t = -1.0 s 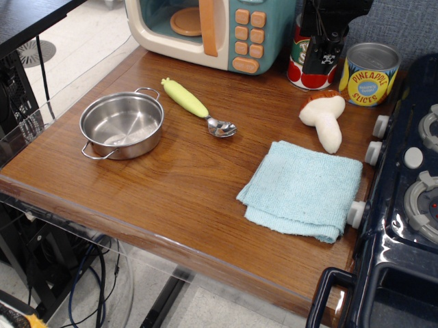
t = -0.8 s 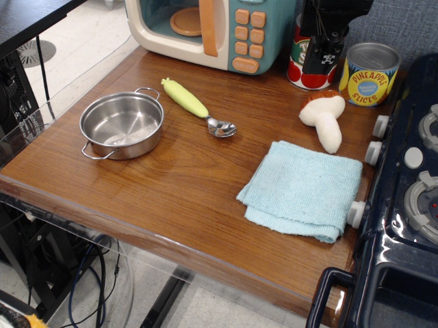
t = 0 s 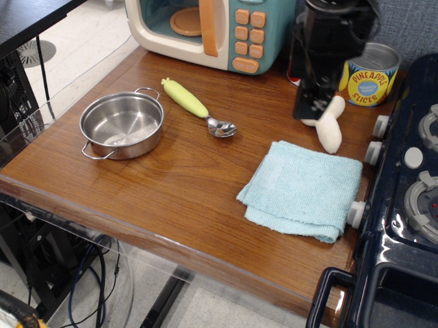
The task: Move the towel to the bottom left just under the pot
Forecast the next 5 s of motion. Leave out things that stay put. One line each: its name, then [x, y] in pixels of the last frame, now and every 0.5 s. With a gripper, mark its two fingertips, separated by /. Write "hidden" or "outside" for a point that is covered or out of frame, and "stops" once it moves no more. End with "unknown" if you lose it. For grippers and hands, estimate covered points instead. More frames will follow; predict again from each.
light blue folded towel: [301, 191] [301, 191] [301, 191] [285, 194] [258, 199] [212, 202] [181, 200] [156, 183] [141, 176] stops
small steel pot: [122, 125] [122, 125] [122, 125] [122, 125] [122, 125] [122, 125] [122, 125] [120, 124] [115, 117] stops
black robot gripper: [307, 119]/[295, 77] [316, 176]/[305, 131] [324, 205]/[313, 161] [308, 215]/[295, 174] [279, 223]/[262, 184] [235, 224]/[214, 188] [205, 221]/[180, 188] [180, 199]/[155, 171] [166, 189]/[139, 163] [172, 170]/[143, 140] [177, 142]/[148, 109]

